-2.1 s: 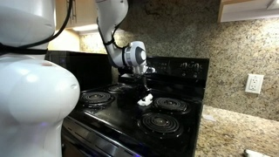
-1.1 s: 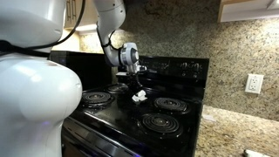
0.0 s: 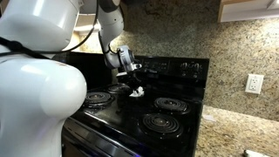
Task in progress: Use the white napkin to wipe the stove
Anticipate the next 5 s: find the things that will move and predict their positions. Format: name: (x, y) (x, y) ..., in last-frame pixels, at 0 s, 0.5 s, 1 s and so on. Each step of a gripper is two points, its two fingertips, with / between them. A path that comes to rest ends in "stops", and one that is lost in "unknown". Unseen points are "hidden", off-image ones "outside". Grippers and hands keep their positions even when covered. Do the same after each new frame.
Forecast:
white napkin: (137, 92) (150, 95) (160, 96) (155, 96) (146, 92) (137, 87) (131, 86) (129, 86) (126, 85) (118, 83) (117, 83)
gripper: (137, 93)/(136, 93) (152, 95)/(151, 96) (162, 97)/(161, 97) (156, 96)/(155, 97) (144, 92)/(144, 92) (135, 88)/(134, 88) (130, 87)/(129, 87) (128, 87)/(127, 87) (125, 87)/(124, 87) (115, 85)/(114, 85) (115, 85)/(114, 85)

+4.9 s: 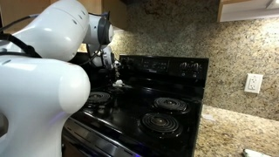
white napkin: (118, 83) (114, 84) (104, 87) (102, 88) (101, 90) (101, 90) (109, 91) (120, 95) (130, 101) (135, 105) (129, 102)
gripper: (115, 85)/(114, 85) (111, 86)/(111, 86) (101, 89)/(100, 89) (89, 92)/(88, 92) (91, 92)/(91, 92) (99, 92)/(99, 92) (110, 93)/(109, 93) (122, 97)/(121, 96) (132, 102)/(131, 102) (140, 109)/(139, 108) (126, 102)/(125, 102)

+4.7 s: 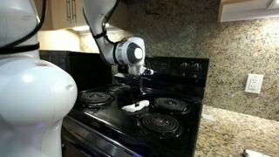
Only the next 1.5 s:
white napkin: (136, 106) (125, 100) (120, 96) (120, 100)
gripper: (138, 108)/(137, 108) (122, 99)/(121, 99) (121, 92)/(119, 92) (125, 79)/(117, 80)

